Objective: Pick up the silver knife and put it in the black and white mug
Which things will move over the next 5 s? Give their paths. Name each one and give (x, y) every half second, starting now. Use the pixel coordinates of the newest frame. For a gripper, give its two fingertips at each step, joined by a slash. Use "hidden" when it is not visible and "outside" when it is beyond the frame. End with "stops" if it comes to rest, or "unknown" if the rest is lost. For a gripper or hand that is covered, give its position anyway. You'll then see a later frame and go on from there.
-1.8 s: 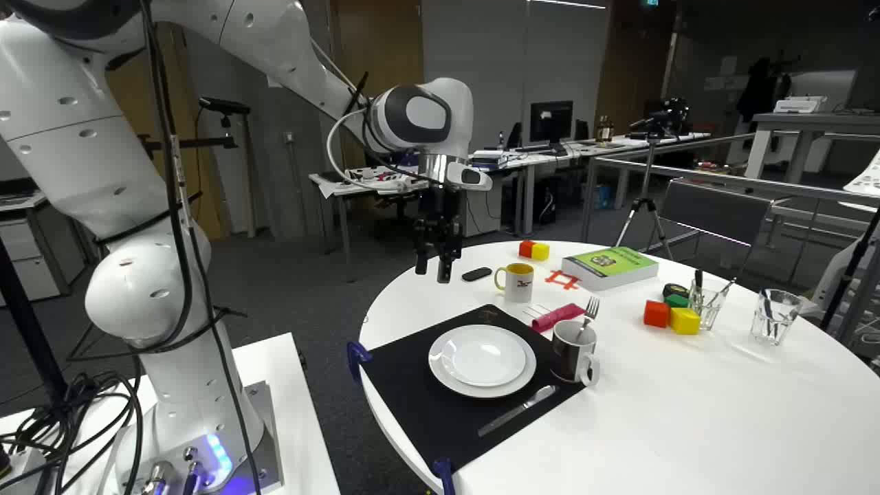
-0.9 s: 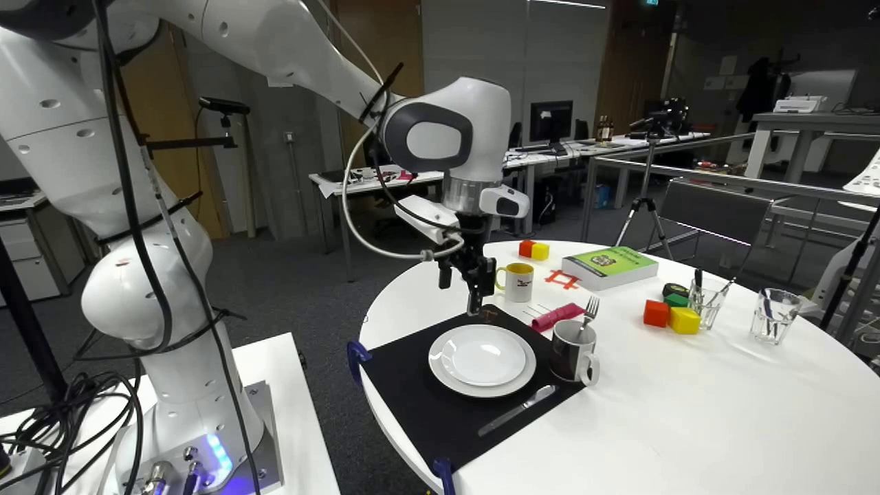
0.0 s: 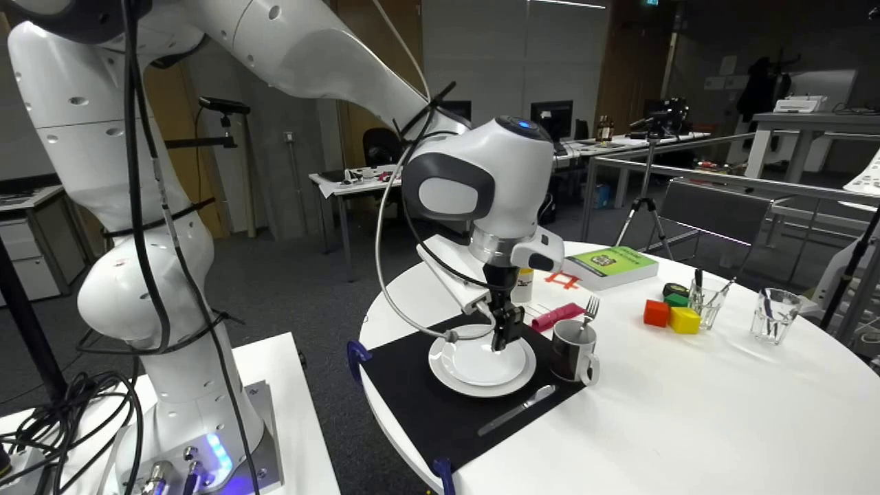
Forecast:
gripper: (497, 350)/(468, 315) (516, 387)/(482, 349) (527, 423)/(491, 382) (527, 421)/(491, 380) (522, 431)/(487, 390) (536, 444)/(500, 404) (541, 445)/(504, 407) (543, 445)/(507, 407) (547, 441)/(512, 405) stops

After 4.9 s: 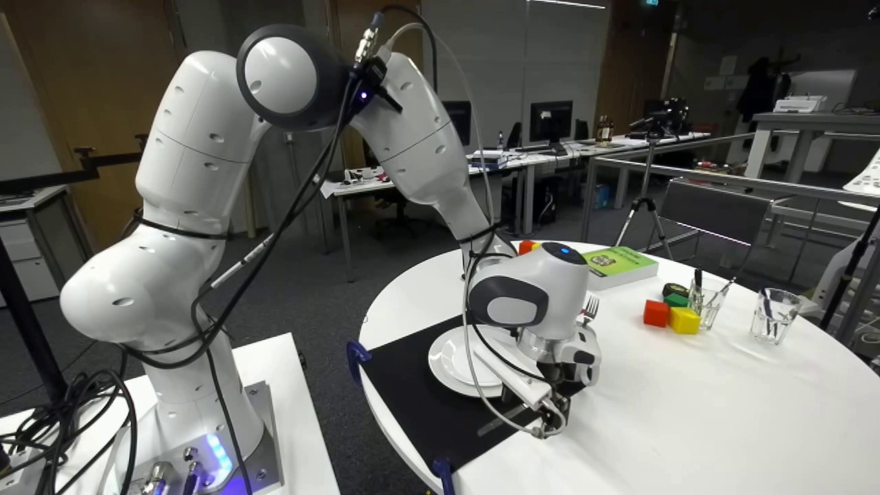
gripper: (543, 436)/(508, 403) (544, 440)/(508, 407) (539, 444)/(505, 410) (537, 444)/(504, 411) (536, 446)/(504, 412) (536, 448)/(505, 415) (543, 455)/(509, 421) (556, 464)/(520, 429) (556, 464)/(519, 430) (552, 451)/(510, 423) (554, 452)/(507, 430)

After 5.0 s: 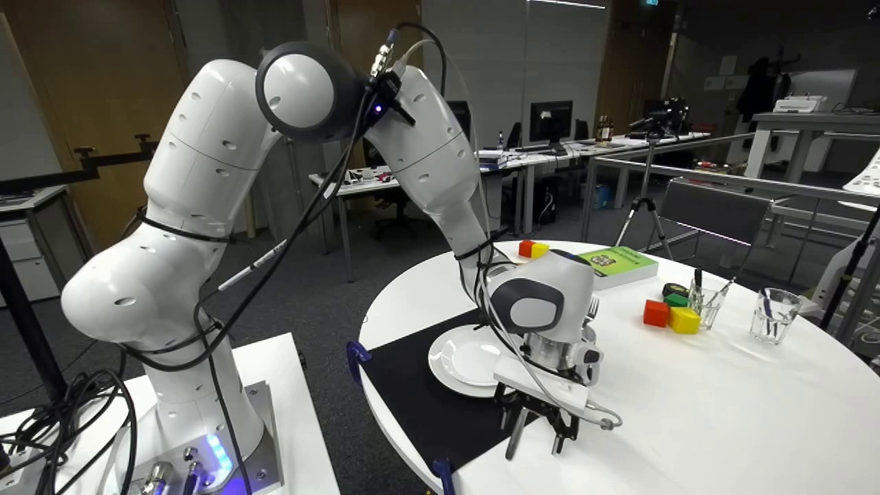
gripper: (554, 452)/(507, 430) (567, 445)/(519, 426) (565, 443)/(518, 423) (564, 444)/(517, 425) (559, 434)/(513, 416) (558, 432)/(512, 415) (556, 433)/(510, 416) (552, 435)/(509, 418) (541, 429)/(524, 423) (536, 427)/(529, 424) (539, 426)/(531, 423)

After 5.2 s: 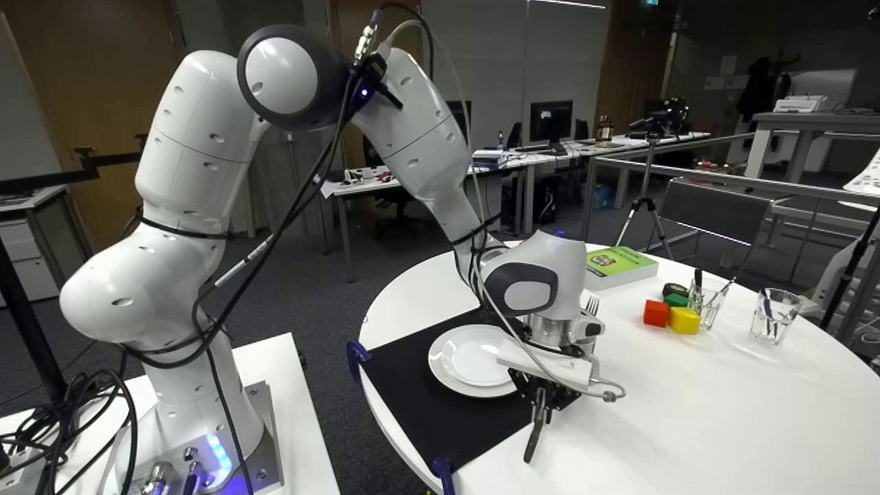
silver knife: (540, 419) (542, 411) (551, 395) (564, 372) (573, 356) (572, 355) (573, 352) (579, 343) (591, 327) (604, 311) (600, 297)
gripper: (545, 423)/(537, 420) (549, 417)/(541, 414) (554, 400)/(545, 397) (574, 372)/(565, 370) (582, 353)/(574, 351) (582, 352)/(574, 351) (577, 354)/(569, 352) (586, 344)/(578, 342) (600, 336)/(592, 335) (609, 321)/(602, 320) (606, 296)/(600, 295)

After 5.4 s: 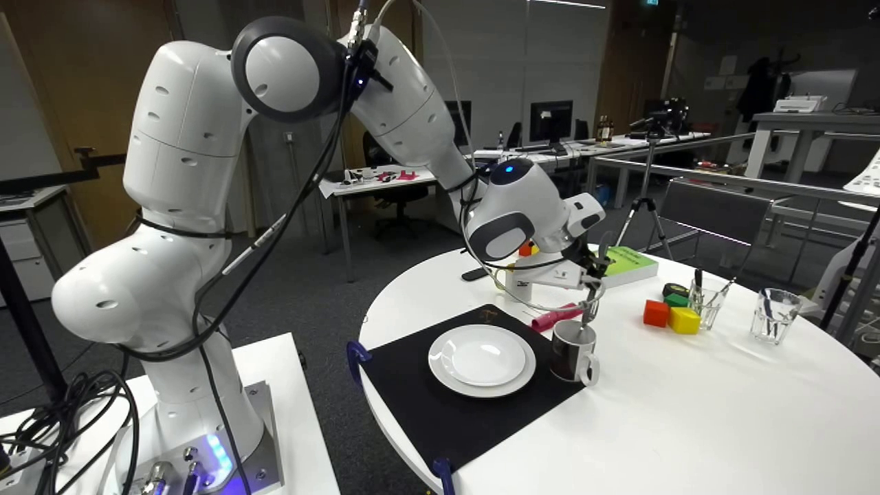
silver knife: (594, 286) (590, 284) (583, 278) (579, 280) (577, 289) (577, 298) (578, 308) (579, 317) hidden hidden (576, 329)
gripper: (599, 285)/(592, 285) (596, 288)/(589, 288) (585, 286)/(579, 285) (578, 283)/(572, 283) (578, 289)/(572, 289) (578, 295)/(572, 295) (573, 302)/(567, 302) (575, 305)/(568, 305) (578, 312)/(568, 311) (591, 315)/(558, 312) (596, 304)/(553, 300)

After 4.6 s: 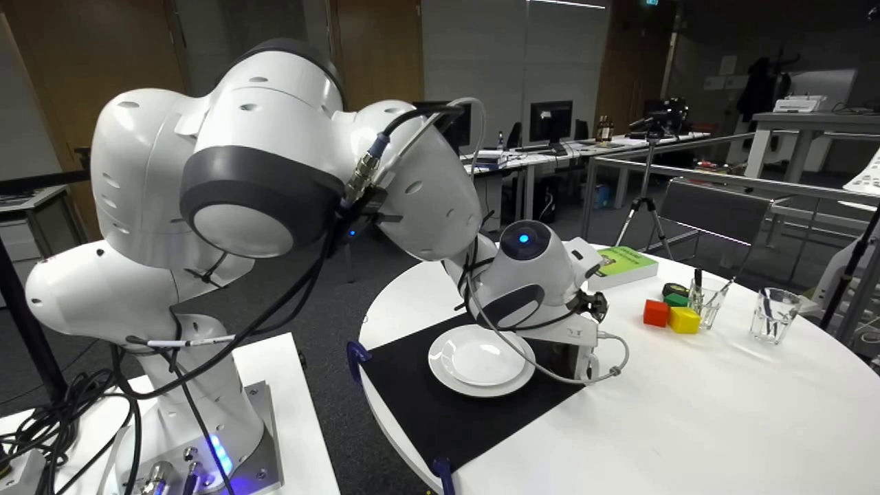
gripper: (594, 314)/(557, 311) (596, 300)/(553, 296) (589, 292)/(545, 287) (565, 286)/(522, 279) (554, 272)/(511, 269) (535, 275)/(494, 273) (514, 278)/(476, 271) (492, 289)/(456, 278) (485, 299)/(451, 286) stops

